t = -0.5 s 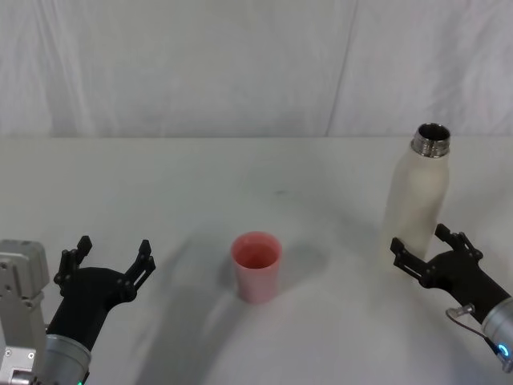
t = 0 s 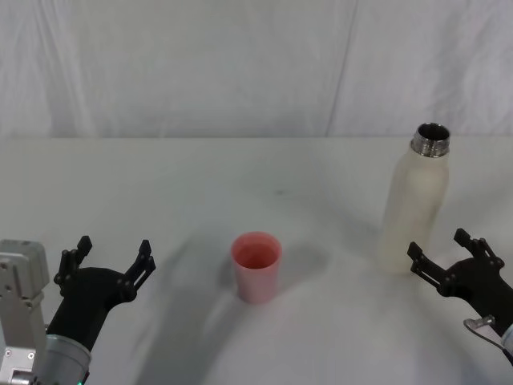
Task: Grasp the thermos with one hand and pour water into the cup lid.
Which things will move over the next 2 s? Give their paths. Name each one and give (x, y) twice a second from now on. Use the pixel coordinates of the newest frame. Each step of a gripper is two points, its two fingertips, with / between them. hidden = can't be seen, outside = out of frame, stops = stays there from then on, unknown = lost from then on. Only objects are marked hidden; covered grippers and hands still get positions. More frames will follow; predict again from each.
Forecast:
robot's right gripper: (412, 241)/(456, 230) (432, 236)/(479, 226) (441, 237)/(493, 226) (437, 241)/(491, 227) (438, 241)/(491, 228)

